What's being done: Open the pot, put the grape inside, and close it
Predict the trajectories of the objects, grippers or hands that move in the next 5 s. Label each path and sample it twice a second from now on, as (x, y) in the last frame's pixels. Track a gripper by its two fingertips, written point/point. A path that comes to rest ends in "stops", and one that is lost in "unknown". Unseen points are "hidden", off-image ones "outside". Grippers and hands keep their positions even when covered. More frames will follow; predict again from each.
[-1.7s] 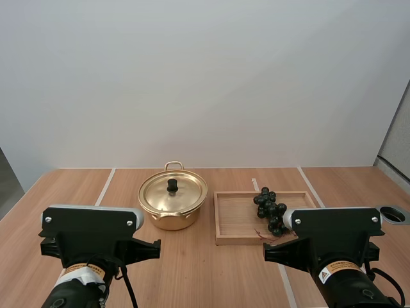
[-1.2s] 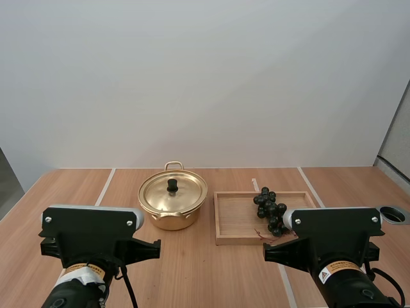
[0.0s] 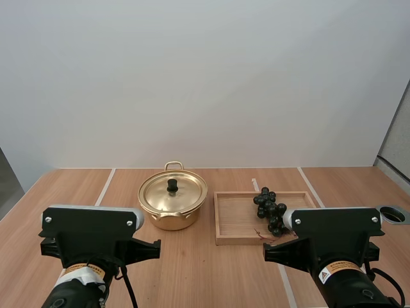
robot's left gripper: (119, 218)/(119, 218) (119, 218)/(119, 218) (116, 205)/(116, 205) (110, 155)/(110, 155) (123, 125)/(123, 125) (132, 139)/(132, 139) (146, 126)/(146, 126) (148, 141)/(167, 150) (147, 116)/(177, 130) (172, 146)/(197, 156) (168, 164)/(190, 176)
robot's right gripper: (303, 226)/(303, 226) (303, 226)/(303, 226) (306, 209)/(306, 209) (325, 154)/(325, 154) (318, 135)/(318, 135) (307, 138)/(307, 138) (305, 125)/(305, 125) (301, 121)/(306, 120) (285, 126)/(322, 118) (283, 130)/(321, 123) (283, 133)/(320, 125)

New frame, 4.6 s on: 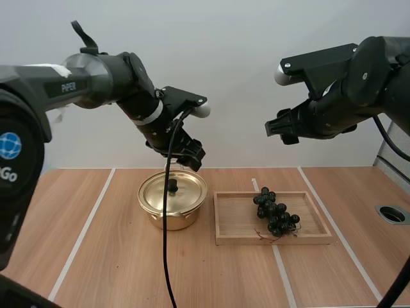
gold pot lid with black knob: (172, 191) (172, 191) (172, 191) (172, 191) (172, 191) (171, 165) (165, 97) (156, 46) (154, 36) (157, 34) (162, 32)
robot's left gripper: (174, 152)/(198, 164) (167, 165)/(189, 177) (165, 174)/(187, 186) (165, 175)/(187, 186) (169, 179)/(177, 183) (168, 166)/(177, 170) (158, 81)/(170, 87) (144, 20)/(159, 28) (142, 15)/(158, 23) (142, 15)/(158, 23) (149, 12)/(165, 20)
robot's right gripper: (283, 131)/(320, 124) (283, 133)/(320, 125) (283, 134)/(320, 126) (283, 134)/(320, 126) (283, 134)/(320, 126) (283, 134)/(320, 126) (278, 168)/(311, 161) (274, 187)/(306, 181) (269, 206)/(299, 201) (267, 220)/(294, 214) (268, 220)/(292, 215)

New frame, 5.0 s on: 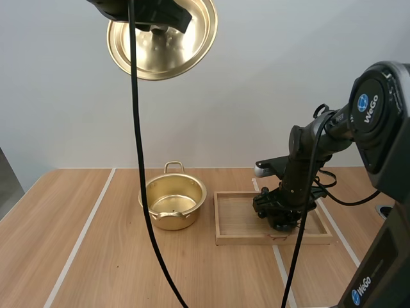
gold pot lid with black knob: (162, 32) (163, 31) (160, 24) (137, 4) hidden hidden hidden (114, 0) stops
bunch of dark grapes: (275, 212) (274, 209) (272, 189) (259, 149) (215, 140) (190, 164) (178, 187) (178, 193) (172, 191) (168, 198) (169, 200)
robot's left gripper: (149, 12)/(165, 20) (150, 11)/(166, 19) (147, 0)/(163, 8) outside outside outside outside outside outside outside outside
robot's right gripper: (268, 220)/(292, 215) (270, 216)/(283, 213) (271, 189)/(282, 187) (259, 147)/(270, 146) (219, 132)/(228, 131) (187, 162)/(195, 160) (179, 183)/(187, 181) (179, 189)/(186, 187) (170, 187)/(177, 186) (169, 195)/(176, 193) (175, 195)/(181, 193)

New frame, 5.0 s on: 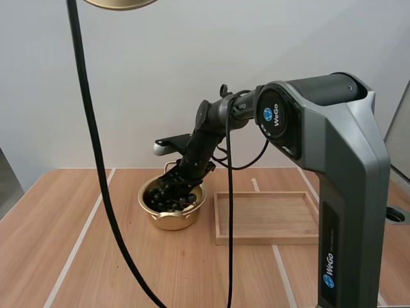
gold pot lid with black knob: (117, 0) (117, 0) (117, 0) (117, 0) (116, 0) (115, 0) (134, 33) (154, 67) (164, 99) (167, 132) (171, 164)
robot's left gripper: outside outside outside outside outside outside outside (145, 30)/(161, 37) (157, 97)/(169, 102) (165, 138)/(176, 142) (167, 156)/(177, 160)
robot's right gripper: (175, 195)/(181, 193) (180, 198)/(186, 196) (180, 199)/(186, 196) (168, 196)/(189, 188) (170, 188)/(191, 179) (170, 159)/(191, 149) (224, 121)/(248, 112) (288, 107)/(288, 107) (291, 119)/(291, 119) (290, 116)/(291, 116) (289, 116)/(290, 116)

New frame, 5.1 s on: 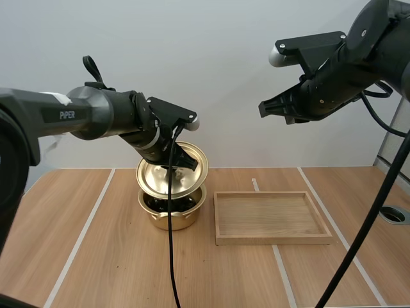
gold pot lid with black knob: (172, 170) (171, 176) (171, 182) (170, 188) (171, 191) stops
robot's left gripper: (167, 158)/(177, 162) (167, 165)/(177, 169) (166, 166)/(176, 171) (166, 176)/(176, 180) (167, 180)/(176, 184) (167, 179)/(176, 184) (158, 178)/(181, 189) (159, 152)/(183, 164) (158, 91)/(169, 96) (156, 73)/(156, 73) (115, 79)/(115, 79)
robot's right gripper: (289, 116)/(290, 116) (289, 116)/(289, 116) (289, 116)/(289, 116) (289, 116)/(289, 116) (289, 116)/(289, 116) (288, 117)/(288, 117) (288, 118)/(288, 118) (286, 117)/(286, 117) (284, 117)/(284, 117) (276, 114)/(276, 114) (271, 111)/(271, 111)

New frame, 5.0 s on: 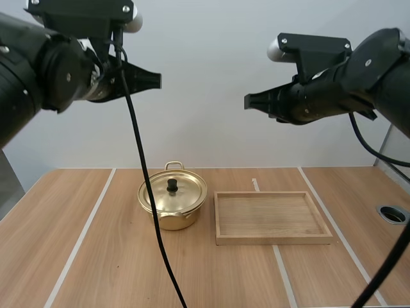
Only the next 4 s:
robot's left gripper: (115, 79)/(115, 79) (81, 132)/(81, 132) (50, 174)/(50, 174) (72, 163)/(72, 163) (98, 203)/(98, 203) (102, 214)/(102, 214) (110, 217)/(111, 217) (117, 215)/(117, 215) (114, 217)/(114, 217)
robot's right gripper: (271, 111)/(271, 111) (274, 137)/(274, 137) (280, 174)/(280, 174) (290, 174)/(290, 174) (291, 171)/(292, 171) (295, 171)/(295, 171) (296, 174)/(296, 174) (292, 213)/(292, 213) (291, 218)/(291, 218)

